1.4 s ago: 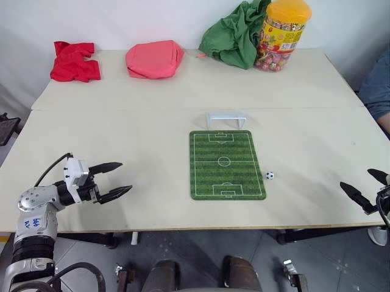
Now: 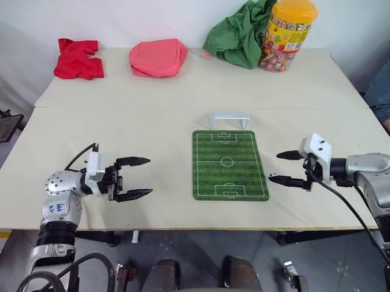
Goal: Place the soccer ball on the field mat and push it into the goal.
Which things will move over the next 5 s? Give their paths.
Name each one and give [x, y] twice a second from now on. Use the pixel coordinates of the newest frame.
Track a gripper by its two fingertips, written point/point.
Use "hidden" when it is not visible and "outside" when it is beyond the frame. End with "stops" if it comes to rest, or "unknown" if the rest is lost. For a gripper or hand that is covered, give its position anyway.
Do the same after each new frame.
small soccer ball: [271, 176] [274, 171] [277, 165] [247, 169] [229, 191] [227, 190] [228, 190] [228, 190] [228, 190] [228, 190] [228, 183]
left gripper: [151, 161]/[153, 190] [152, 164]/[154, 194] [152, 164]/[155, 194] [154, 172]/[155, 202] [156, 179]/[157, 211] [155, 185]/[156, 217] [156, 184]/[156, 216] [156, 179]/[158, 211] [155, 174]/[157, 205] [155, 169]/[157, 198] [154, 166]/[156, 196]
right gripper: [276, 156]/[269, 178] [274, 159]/[269, 175] [272, 161]/[270, 169] [242, 164]/[242, 175] [224, 187]/[225, 198] [222, 187]/[224, 197] [221, 183]/[224, 198] [222, 177]/[225, 198] [223, 189]/[225, 202] [223, 200]/[224, 206] [222, 194]/[222, 197]

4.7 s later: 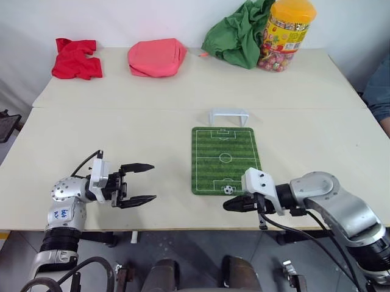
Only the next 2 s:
small soccer ball: [228, 190] [229, 168] [231, 132] [235, 114] [236, 116]
left gripper: [154, 167]/[157, 196] [154, 166]/[156, 196] [153, 167]/[155, 197] [147, 142]/[152, 171] [136, 134]/[146, 158]
right gripper: [223, 204]/[224, 207] [224, 180]/[224, 183] [229, 146]/[229, 149] [274, 148]/[274, 151] [310, 150]/[300, 167]

